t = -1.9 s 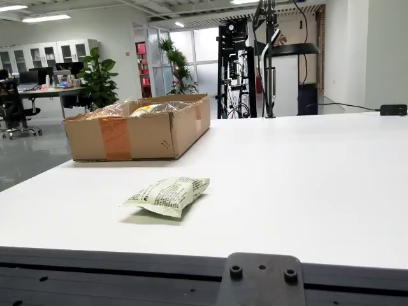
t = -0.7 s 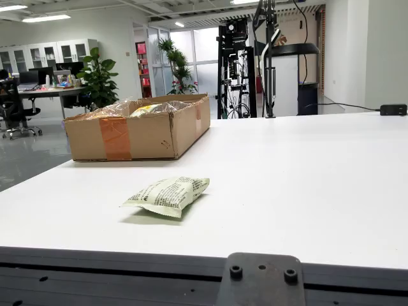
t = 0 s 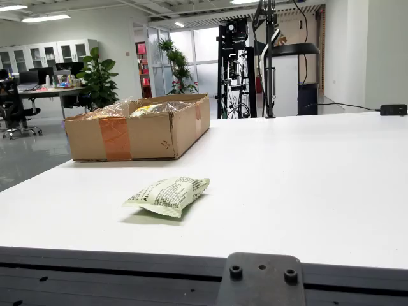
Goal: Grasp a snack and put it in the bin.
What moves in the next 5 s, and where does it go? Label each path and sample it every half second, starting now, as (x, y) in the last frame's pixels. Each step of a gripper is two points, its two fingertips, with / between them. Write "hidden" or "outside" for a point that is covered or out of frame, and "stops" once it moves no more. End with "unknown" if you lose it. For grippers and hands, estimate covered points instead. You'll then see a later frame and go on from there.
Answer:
red-fingered gripper: outside outside outside outside outside (137, 88)/(170, 74) (134, 114)/(176, 102) (131, 140)/(182, 130) (132, 167)/(184, 160) (130, 181)/(184, 178) (138, 180)/(191, 175)

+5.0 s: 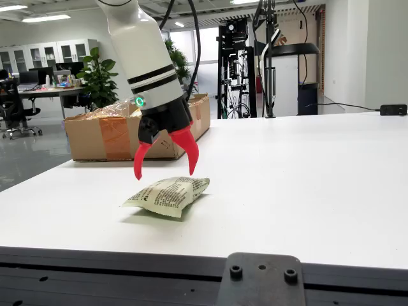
pale green snack packet: (168, 196) (168, 196) (170, 196) (168, 196) (167, 196) (171, 193) (183, 170) (190, 110) (182, 49) (170, 40) (158, 37)
red-fingered gripper: (138, 180)/(191, 175) (140, 185)/(191, 181) (142, 195)/(193, 193) (143, 200)/(193, 198) (144, 204)/(192, 203) (150, 198)/(194, 196) (166, 167)/(201, 159) (174, 111)/(201, 92) (173, 63)/(190, 36) (169, 54)/(178, 30) (161, 51)/(165, 31)

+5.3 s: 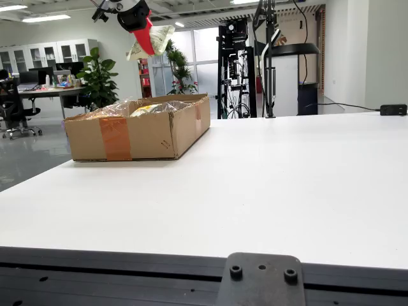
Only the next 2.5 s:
pale green snack packet: (150, 42) (166, 107) stops
red-fingered gripper: (153, 55)/(157, 38) (150, 61)/(157, 48) (149, 47)/(154, 38) (148, 32)/(150, 28) (139, 15)/(141, 12) (133, 4)/(136, 2)

